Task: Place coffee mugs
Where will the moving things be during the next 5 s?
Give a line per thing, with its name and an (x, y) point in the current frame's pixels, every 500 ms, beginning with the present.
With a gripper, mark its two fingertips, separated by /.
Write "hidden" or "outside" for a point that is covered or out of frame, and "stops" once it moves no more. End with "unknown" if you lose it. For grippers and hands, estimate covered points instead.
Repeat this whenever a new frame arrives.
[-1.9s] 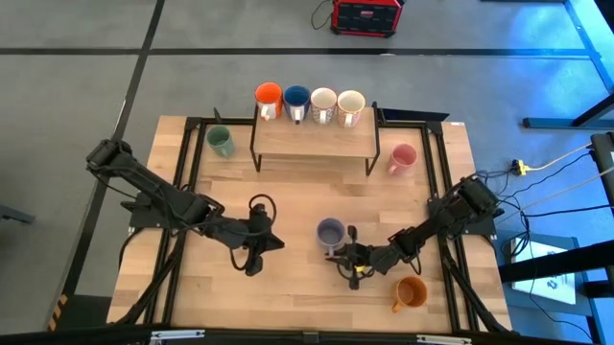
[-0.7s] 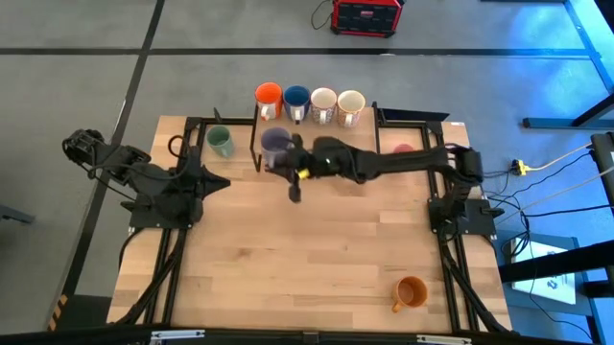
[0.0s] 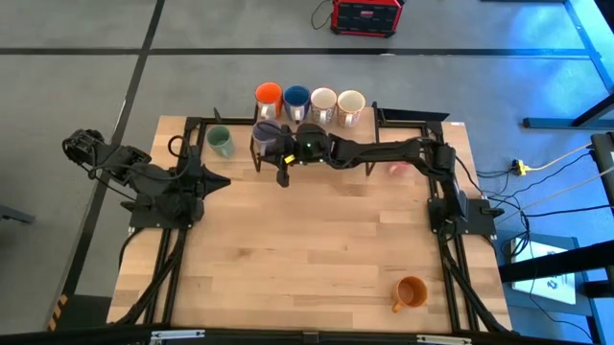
robot's left gripper: (231, 181)/(231, 183) (231, 181)/(231, 183) (231, 181)/(231, 183) (231, 181)/(231, 182) (231, 181)/(231, 182) (234, 184)/(234, 185) (252, 213)/(252, 215) (268, 230)/(268, 232) (277, 250)/(277, 251) stops
robot's right gripper: (258, 155)/(258, 155) (259, 153)/(259, 152) (260, 154)/(262, 148) (266, 157)/(269, 148) (277, 160)/(280, 150) (302, 186)/(304, 175) (319, 231)/(321, 220) (363, 277)/(367, 267) (399, 301)/(407, 294) (391, 289)/(399, 284) (385, 281)/(385, 281)

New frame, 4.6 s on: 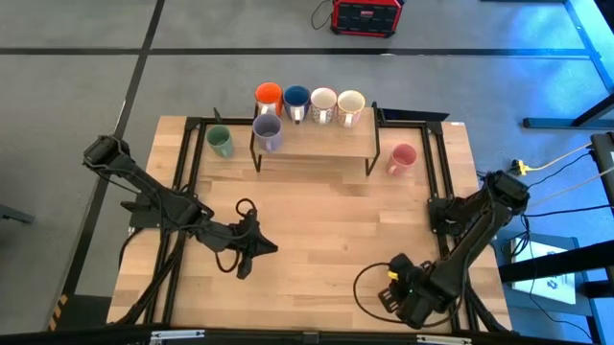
robot's left gripper: (278, 249)/(278, 250) (275, 247)/(275, 249) (268, 240)/(268, 242) (269, 239)/(268, 240) (268, 240)/(267, 242) (267, 241)/(267, 243) (278, 246)/(278, 247) (305, 254)/(305, 255) (326, 245)/(326, 246) (329, 234)/(329, 235) (323, 261)/(323, 262)
robot's right gripper: (392, 288)/(398, 284) (376, 277)/(376, 276) (342, 248)/(343, 248) (337, 247)/(337, 245) (331, 251)/(334, 244) (334, 250)/(337, 238) (350, 253)/(353, 239) (358, 261)/(361, 249) (355, 261)/(358, 250) (351, 268)/(353, 256) (342, 262)/(344, 250)

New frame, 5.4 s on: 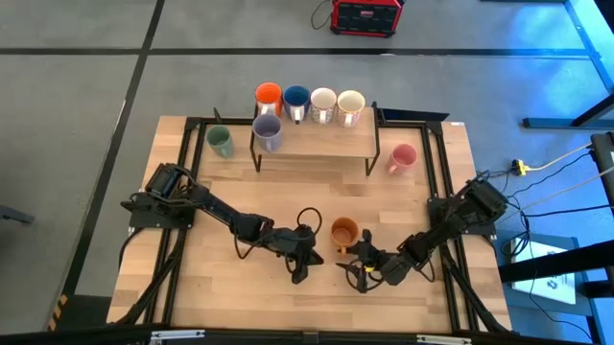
solid orange mug: (344, 233) (342, 239) (325, 220) (297, 184) (297, 160) (296, 136) stops
robot's left gripper: (323, 262)/(323, 263) (320, 268)/(320, 270) (283, 252)/(283, 254) (244, 239)/(243, 241) (233, 211)/(233, 213) (238, 186)/(238, 187) stops
robot's right gripper: (336, 264)/(338, 253) (336, 262)/(336, 261) (319, 256)/(319, 256) (290, 208)/(290, 207) (290, 165)/(290, 165) (290, 157)/(290, 157) (291, 155)/(291, 154) (293, 158)/(293, 154) (296, 157)/(297, 148) (306, 160)/(307, 151) (301, 163)/(302, 154)

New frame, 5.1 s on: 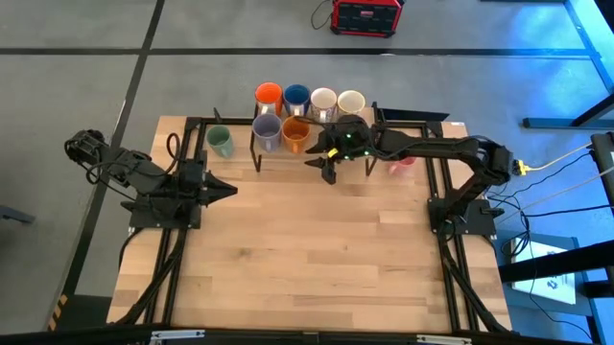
pink mug: (402, 159) hidden (402, 159) (402, 159) (402, 159) (402, 159) (403, 161) (394, 173) (372, 201) (361, 206) hidden
robot's right gripper: (304, 163)/(306, 154) (353, 177)/(357, 169) (395, 162)/(403, 158) (394, 158)/(402, 155) (389, 159)/(396, 156) (392, 160)/(396, 159) (396, 160)/(397, 160) (394, 176)/(394, 176) (366, 212)/(366, 212) (345, 193)/(345, 193) (327, 150)/(327, 150)

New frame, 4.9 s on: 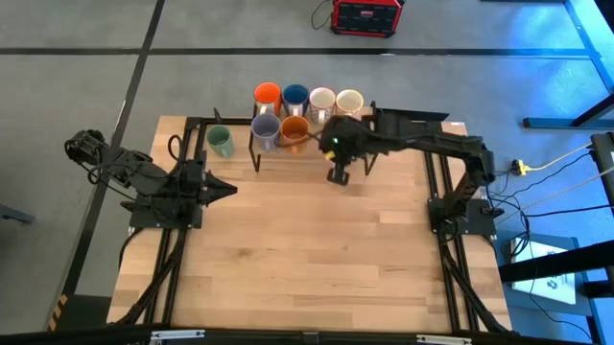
green mug: (220, 141) (220, 141) (220, 141) (220, 141) (220, 141) (220, 141) hidden (220, 141) (220, 141) (218, 146) (220, 164)
robot's left gripper: (238, 189)/(238, 191) (238, 189)/(238, 191) (238, 189)/(238, 191) (238, 189)/(238, 191) (238, 189)/(238, 190) (236, 147)/(241, 156) (227, 133)/(235, 138) (223, 139)/(231, 142) (225, 142)/(232, 146) (228, 148)/(229, 148) (224, 163)/(225, 164)
robot's right gripper: (330, 156)/(330, 156) (324, 146)/(324, 146) (319, 146)/(320, 142) (315, 139)/(318, 133) (315, 142)/(320, 133) (337, 159)/(340, 146) (365, 159)/(369, 146) (372, 162)/(376, 149) (372, 162)/(376, 149) (372, 162)/(376, 149) (370, 165)/(375, 154)

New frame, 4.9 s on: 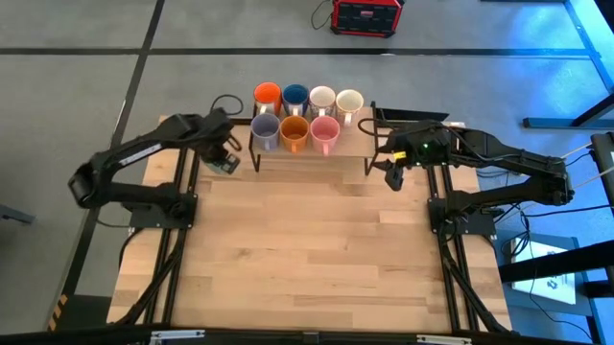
green mug: (217, 157) (234, 189) (271, 221) hidden hidden hidden hidden hidden (326, 230) (329, 223) (332, 215)
robot's left gripper: (224, 159)/(225, 159) (233, 189)/(233, 190) (269, 225)/(269, 225) (315, 233)/(315, 234) (331, 238)/(332, 240) (331, 235)/(335, 242) (314, 234)/(316, 242) (275, 235)/(275, 243) (266, 231)/(266, 239) stops
robot's right gripper: (371, 163)/(376, 152) (360, 200)/(364, 188) (377, 242)/(380, 230) (383, 247)/(385, 235) (382, 246)/(385, 234) (381, 245)/(384, 232) (359, 261)/(359, 247) (329, 266)/(332, 254) (318, 258)/(322, 246) (313, 259)/(317, 247) (312, 255)/(313, 254)

